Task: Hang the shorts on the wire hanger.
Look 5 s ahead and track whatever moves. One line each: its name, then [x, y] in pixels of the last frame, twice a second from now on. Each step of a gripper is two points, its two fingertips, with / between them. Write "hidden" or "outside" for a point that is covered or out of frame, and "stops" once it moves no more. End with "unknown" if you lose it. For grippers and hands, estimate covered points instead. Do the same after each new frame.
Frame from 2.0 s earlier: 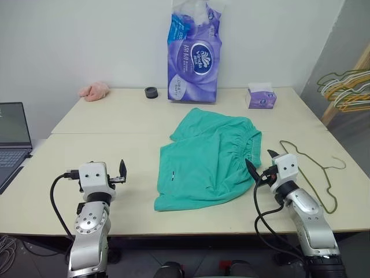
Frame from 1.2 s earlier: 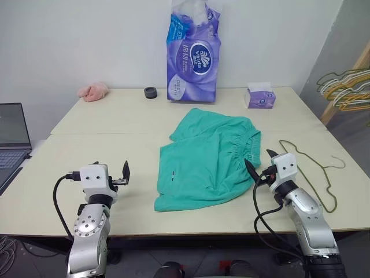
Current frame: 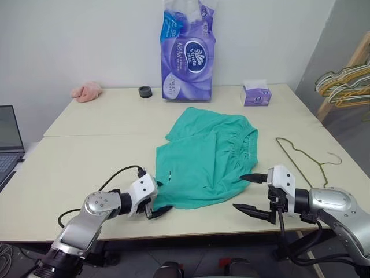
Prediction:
green shorts: [203, 159] [202, 154] [199, 156] [196, 159] [195, 164] [187, 123] [166, 82] [172, 162] [183, 198] stops
olive green wire hanger: [311, 171] [308, 170] [304, 167] [302, 166] [301, 165] [293, 161] [278, 154] [286, 160] [294, 164] [296, 165] [297, 166]
left gripper: [163, 184]/[173, 206] [166, 184]/[170, 192] [162, 191]/[165, 195] [159, 199]/[161, 202] [154, 185]/[156, 189] [135, 105]/[136, 109] [99, 78]/[100, 82] [127, 208]/[128, 211] [136, 253]/[139, 259] [140, 234]/[144, 249] [155, 191]/[161, 211]
right gripper: [232, 204]/[239, 177] [244, 195]/[245, 169] [240, 184]/[239, 166] [235, 178]/[235, 170] [231, 157]/[231, 154] [219, 100]/[220, 96] [206, 78]/[207, 74] [213, 173]/[213, 170] [235, 217]/[234, 212] [244, 222]/[236, 208] [238, 185]/[243, 167]

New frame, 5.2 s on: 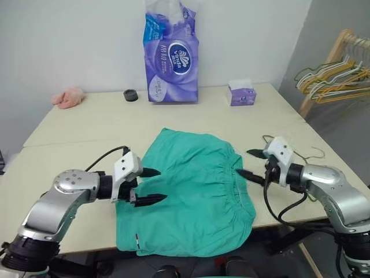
green shorts: [185, 198] [182, 200] [177, 202] stops
olive green wire hanger: [297, 166] [292, 163] [284, 159] [264, 153] [238, 145] [216, 149] [207, 152] [206, 152] [206, 154] [205, 158] [208, 166]
left gripper: [161, 173]/[168, 196] [182, 164]/[188, 189] [198, 154]/[203, 181] [183, 146]/[191, 169] [166, 136]/[176, 156] [165, 150]/[172, 170] [171, 173]/[174, 190] [173, 181]/[174, 188] [173, 181]/[174, 184] [170, 179]/[171, 182] [173, 180]/[174, 183]
right gripper: [235, 170]/[246, 151] [265, 161]/[280, 149] [283, 160]/[296, 149] [268, 149]/[273, 145] [246, 138]/[248, 135] [223, 138]/[224, 136] [212, 137]/[213, 135] [211, 137]/[212, 135] [222, 145]/[225, 135] [244, 163]/[249, 139] [242, 181]/[242, 162]

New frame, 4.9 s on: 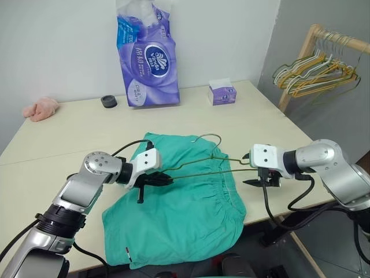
green shorts: [176, 202] [176, 202] [177, 201] [178, 200] [179, 200] [179, 200] [179, 200] [175, 199] [170, 201] [166, 204] [166, 204]
olive green wire hanger: [208, 164] [208, 171] [212, 169] [245, 175] [269, 183] [261, 181] [241, 171] [216, 161] [199, 167] [187, 171] [186, 171]
left gripper: [173, 180]/[173, 182] [173, 180]/[174, 183] [172, 162]/[176, 174] [162, 162]/[167, 171] [161, 169]/[165, 178] [163, 166]/[167, 176] [161, 161]/[166, 170] [156, 141]/[164, 153] [162, 139]/[165, 167] [165, 162]/[167, 190] [168, 176]/[169, 179]
right gripper: [242, 182]/[242, 158] [243, 180]/[244, 175] [246, 185]/[247, 182] [270, 206]/[271, 203] [285, 223]/[287, 219] [272, 219]/[274, 217] [254, 206]/[255, 204] [232, 193]/[233, 190] [230, 188]/[231, 185] [224, 184]/[225, 181] [229, 183]/[230, 176]

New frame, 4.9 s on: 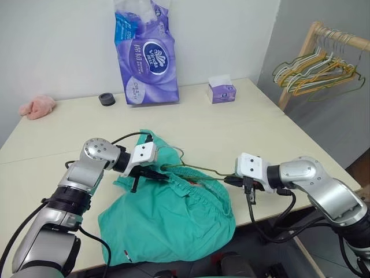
green shorts: [166, 204] [166, 204] [165, 202] [165, 203] [171, 203] [181, 201] [183, 200] [193, 199] [194, 199] stops
olive green wire hanger: [185, 171] [188, 167] [185, 154] [185, 153] [180, 159] [176, 167] [176, 174] [192, 172] [194, 174] [197, 175] [199, 177]
left gripper: [168, 176]/[169, 179] [169, 174]/[169, 177] [168, 166]/[168, 169] [168, 166]/[169, 168] [161, 172]/[162, 174] [154, 180]/[154, 182] [152, 182]/[153, 185] [169, 176]/[169, 178] [172, 178]/[172, 181] [175, 181]/[176, 183] [177, 182]/[178, 185]
right gripper: [223, 181]/[224, 178] [250, 188]/[251, 167] [227, 204]/[239, 182] [216, 205]/[227, 192] [228, 187]/[230, 185] [238, 180]/[239, 177] [240, 180]/[242, 177] [221, 165]/[222, 159] [225, 171]/[228, 161] [228, 176]/[233, 162] [231, 182]/[236, 164]

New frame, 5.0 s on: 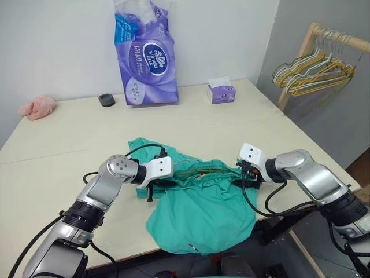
green shorts: [196, 199] [198, 199] [201, 198] [203, 197] [204, 196] [208, 197] [213, 198] stops
olive green wire hanger: [199, 177] [200, 175] [202, 170] [204, 164] [205, 163] [210, 168] [217, 170] [221, 158] [221, 158] [217, 162] [217, 161]
left gripper: [177, 182]/[178, 185] [179, 182]/[180, 184] [172, 172]/[175, 179] [159, 162]/[164, 171] [164, 165]/[166, 169] [159, 159]/[162, 165] [159, 155]/[162, 161] [162, 149]/[166, 157] [162, 160]/[166, 176] [168, 155]/[177, 172] [172, 162]/[174, 165]
right gripper: [231, 182]/[236, 164] [231, 182]/[233, 173] [235, 181]/[236, 178] [237, 180]/[238, 178] [238, 181]/[239, 179] [246, 187]/[248, 185] [254, 190]/[256, 187] [254, 179]/[256, 177] [254, 178]/[256, 175] [252, 181]/[254, 178] [252, 181]/[254, 179]

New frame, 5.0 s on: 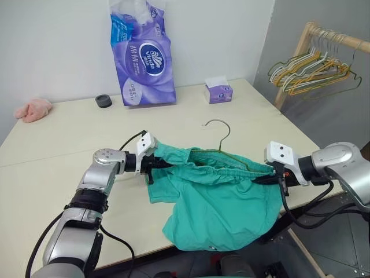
green shorts: [215, 196] [215, 197] [216, 198] [217, 196] [231, 193] [264, 191] [327, 161] [361, 136] [367, 146] [368, 149] [368, 151]
olive green wire hanger: [217, 161] [217, 163] [216, 165] [222, 161] [245, 154] [290, 149] hidden hidden hidden hidden hidden
left gripper: [172, 162]/[174, 165] [172, 158]/[174, 162] [172, 155]/[174, 159] [164, 143]/[169, 152] [175, 138]/[181, 148] [221, 142]/[225, 156] [273, 121]/[280, 137] [307, 100]/[314, 118] [321, 89]/[329, 108] [322, 91]/[331, 110] [321, 93]/[330, 111]
right gripper: [252, 181]/[254, 179] [252, 185]/[254, 183] [252, 189]/[253, 187] [254, 187]/[255, 185] [269, 186]/[271, 184] [302, 189]/[304, 186] [362, 160]/[364, 158] outside outside outside outside

